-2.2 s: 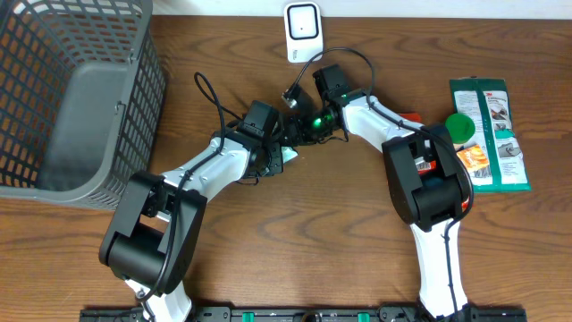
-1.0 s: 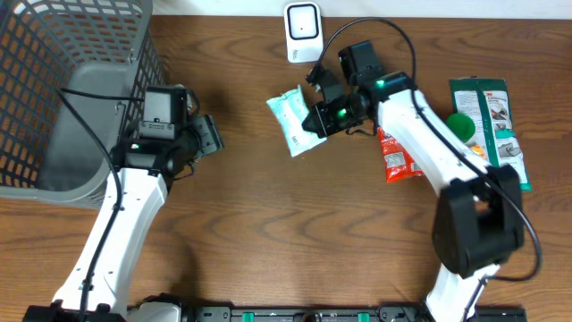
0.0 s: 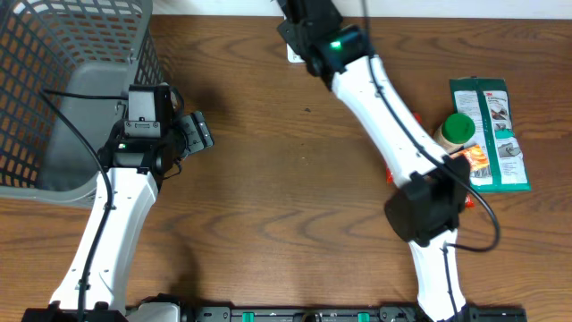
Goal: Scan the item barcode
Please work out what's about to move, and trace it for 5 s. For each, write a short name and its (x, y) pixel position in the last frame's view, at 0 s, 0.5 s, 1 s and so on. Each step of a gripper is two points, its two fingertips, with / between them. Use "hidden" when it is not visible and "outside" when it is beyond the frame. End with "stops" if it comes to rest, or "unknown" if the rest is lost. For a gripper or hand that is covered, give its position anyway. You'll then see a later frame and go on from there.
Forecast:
pale teal wipes packet: hidden hidden (270, 26) (277, 21) (391, 100) (419, 132) stops
robot's right gripper: (304, 8)/(304, 8) outside (294, 24)/(294, 24) (310, 31)/(310, 31) (399, 102)/(399, 102) (398, 131)/(440, 126) (398, 111)/(442, 106) (398, 111)/(442, 106) (400, 95)/(449, 89) (445, 85)/(514, 80) (524, 181)/outside

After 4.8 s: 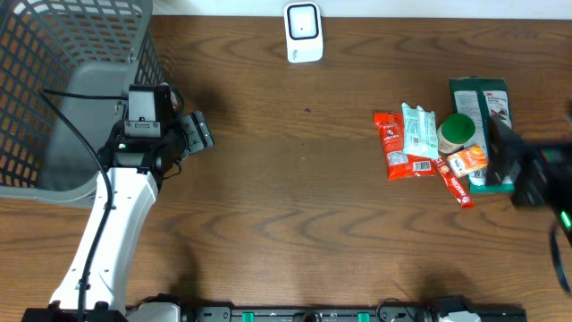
robot's left gripper: (170, 141)/(204, 127) (170, 141)/(204, 127) (170, 141)/(204, 127) (170, 141)/(204, 127) (170, 141)/(204, 127) (170, 141)/(204, 127) (149, 130)/(187, 115) (91, 200)/(141, 190) (91, 194)/(139, 187) (118, 169)/(157, 167) (145, 184)/(181, 177)
robot's right gripper: (493, 120)/outside (494, 233)/outside (476, 193)/(549, 193) (423, 173)/(480, 168) (404, 185)/(452, 180) stops

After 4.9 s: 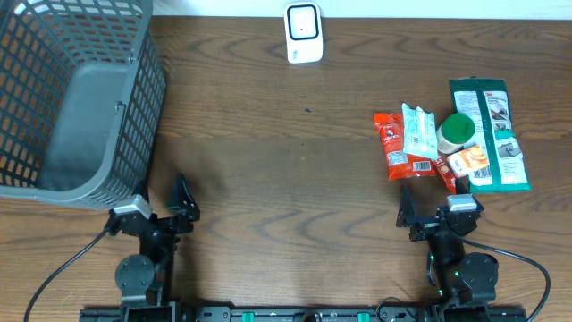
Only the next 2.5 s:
robot's left gripper: (144, 182)/(179, 175) (153, 182)/(193, 182) stops

